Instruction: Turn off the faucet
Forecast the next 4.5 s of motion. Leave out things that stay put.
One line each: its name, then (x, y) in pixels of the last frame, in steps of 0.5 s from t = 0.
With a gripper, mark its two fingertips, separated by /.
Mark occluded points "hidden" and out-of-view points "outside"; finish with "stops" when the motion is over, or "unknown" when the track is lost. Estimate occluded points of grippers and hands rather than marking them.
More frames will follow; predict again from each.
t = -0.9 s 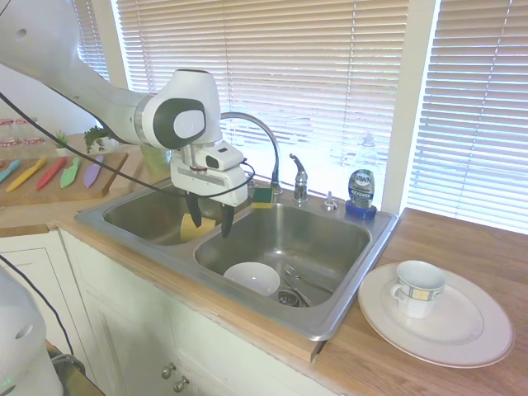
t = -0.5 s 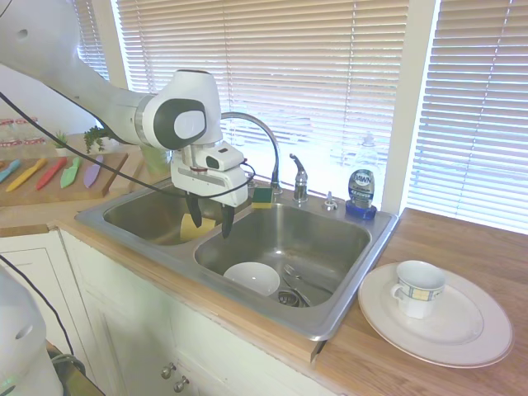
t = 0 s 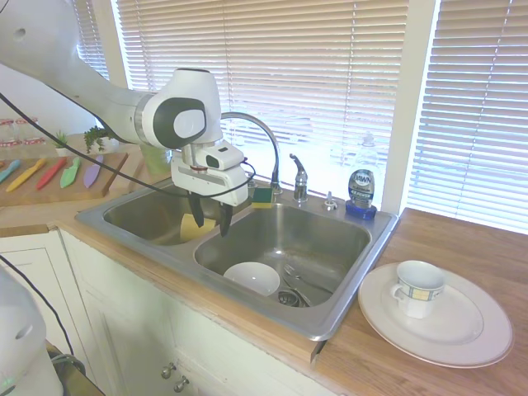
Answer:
gripper: (224, 232)/(202, 222) (220, 229)/(206, 223) (232, 195)/(228, 194) (261, 157)/(261, 157) (287, 144)/(287, 144) (293, 147)/(293, 147) (290, 155)/(290, 155) (283, 169)/(283, 169) (276, 179)/(276, 179) (251, 208)/(251, 208)

